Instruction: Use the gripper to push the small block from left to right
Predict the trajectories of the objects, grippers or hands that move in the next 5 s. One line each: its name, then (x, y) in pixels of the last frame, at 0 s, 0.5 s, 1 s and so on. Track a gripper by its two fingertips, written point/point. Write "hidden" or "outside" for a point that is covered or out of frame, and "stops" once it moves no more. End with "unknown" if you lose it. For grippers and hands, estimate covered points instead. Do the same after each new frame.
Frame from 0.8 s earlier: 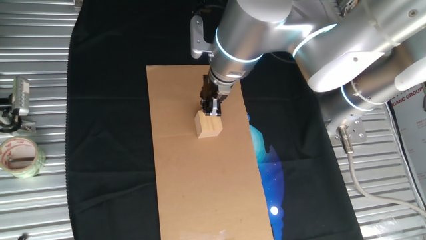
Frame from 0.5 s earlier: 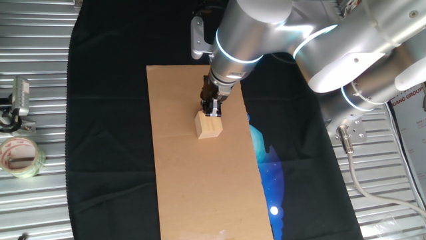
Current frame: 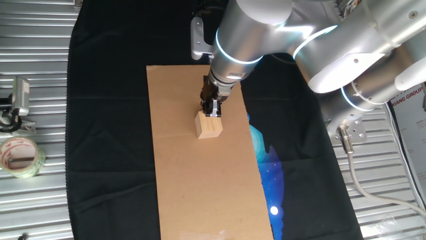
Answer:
gripper: (203, 110)/(203, 110) (203, 109)/(203, 109) (203, 105)/(203, 105) (203, 105)/(203, 105) (204, 104)/(204, 104) (204, 104)/(204, 104) (204, 104)/(204, 104) (204, 104)/(204, 104) (204, 104)/(204, 104) (204, 103)/(204, 103) (207, 101)/(207, 101)

